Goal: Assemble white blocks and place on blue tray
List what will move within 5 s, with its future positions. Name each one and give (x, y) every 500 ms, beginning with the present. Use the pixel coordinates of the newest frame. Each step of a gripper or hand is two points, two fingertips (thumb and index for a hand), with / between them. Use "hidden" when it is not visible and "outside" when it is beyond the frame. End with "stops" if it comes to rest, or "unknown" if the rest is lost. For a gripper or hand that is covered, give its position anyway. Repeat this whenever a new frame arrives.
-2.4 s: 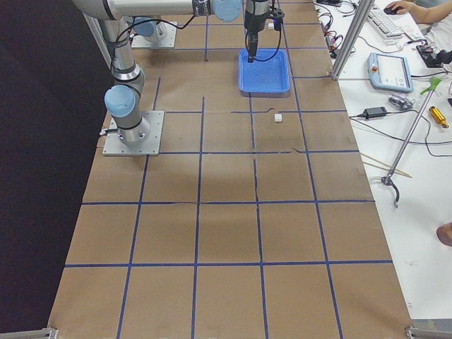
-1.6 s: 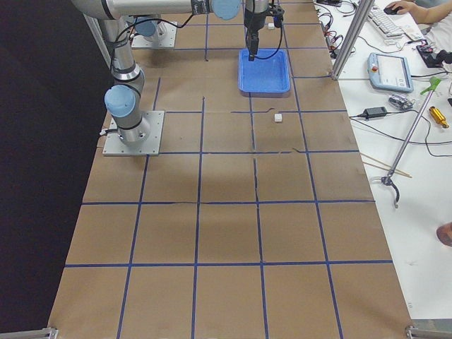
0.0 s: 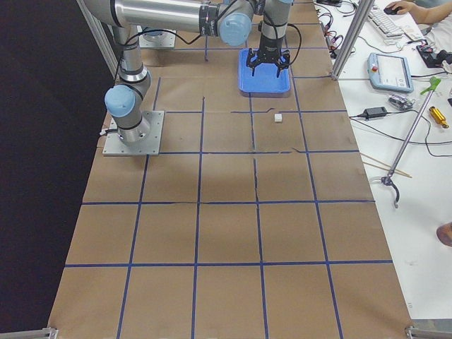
small white block: (278, 118) (278, 118) (278, 118) (278, 118) (278, 118) hidden hidden hidden hidden (287, 113) hidden
small white block: hidden hidden hidden (270, 26) (270, 27) (270, 30) (270, 33) (268, 40) (263, 52) (259, 64) hidden
robot's left gripper: (271, 21)/(273, 29) (270, 24)/(271, 32) (270, 27)/(271, 33) (270, 28)/(271, 31) (268, 25)/(268, 28) (268, 26)/(265, 29) (271, 32)/(266, 33) (271, 45)/(265, 45) (266, 61)/(260, 62) (260, 69)/(254, 70) (259, 71)/(253, 71)
robot's right gripper: (255, 76)/(277, 77) (279, 88)/(300, 86) (283, 98)/(302, 97) (276, 106)/(295, 106) (270, 114)/(288, 115) (270, 119)/(288, 119) (271, 119)/(287, 120) (274, 119)/(286, 119) (277, 119)/(284, 119) (283, 115)/(290, 115) (284, 110)/(291, 111)

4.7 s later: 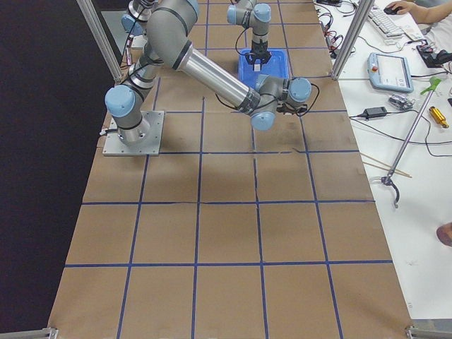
small white block: (287, 113) hidden hidden hidden hidden hidden (265, 75) (263, 75) stops
human hand: (396, 13)/(386, 8) (396, 13)/(386, 8) (396, 13)/(386, 8) (396, 13)/(386, 8) (396, 13)/(386, 8) (396, 13)/(386, 8) (398, 13)/(388, 9) (410, 19)/(403, 16) (422, 24)/(417, 24) (426, 28)/(421, 30) (430, 31)/(427, 34)
robot's left gripper: (260, 70)/(254, 70) (260, 71)/(253, 72) (261, 71)/(254, 71) (265, 68)/(253, 69) (270, 57)/(258, 58) (268, 35)/(256, 38) (255, 9)/(245, 13) outside outside stops
robot's right gripper: (285, 113)/(292, 113) (282, 110)/(289, 110) (279, 107)/(286, 108) (275, 101)/(282, 101) (268, 94)/(275, 94) (265, 83)/(271, 83) (260, 75)/(266, 75) (257, 75)/(263, 75) stops

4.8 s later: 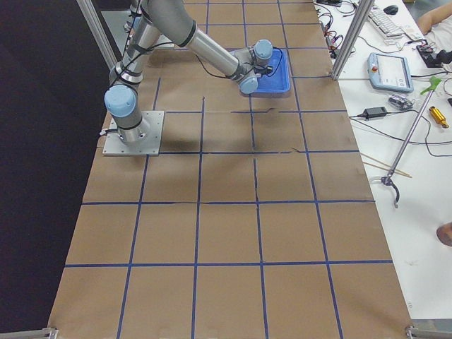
human hand: (428, 30)/(424, 33) (434, 34)/(436, 35) (439, 34)/(445, 36) (444, 28)/(450, 32) (441, 38)/(448, 41) (437, 48)/(446, 51) (437, 48)/(446, 50) outside outside outside outside
robot's right gripper: (255, 76)/(261, 76) (255, 75)/(261, 76) (255, 75)/(261, 76) (255, 75)/(261, 75) (254, 75)/(261, 75) (252, 74)/(263, 75) (251, 74)/(265, 75) (251, 74)/(267, 76) (254, 73)/(270, 77) (256, 68)/(270, 77) (251, 58)/(258, 71)

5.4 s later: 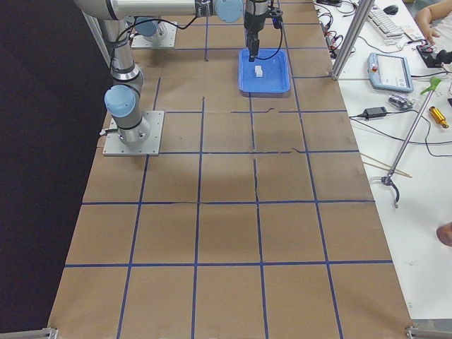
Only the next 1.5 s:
human hand: (439, 36)/(433, 44) (434, 35)/(430, 41) (430, 33)/(428, 39) (427, 32)/(426, 37)
robot's right gripper: (249, 48)/(251, 62) (243, 45)/(243, 59) (242, 44)/(241, 58) (241, 41)/(240, 55)

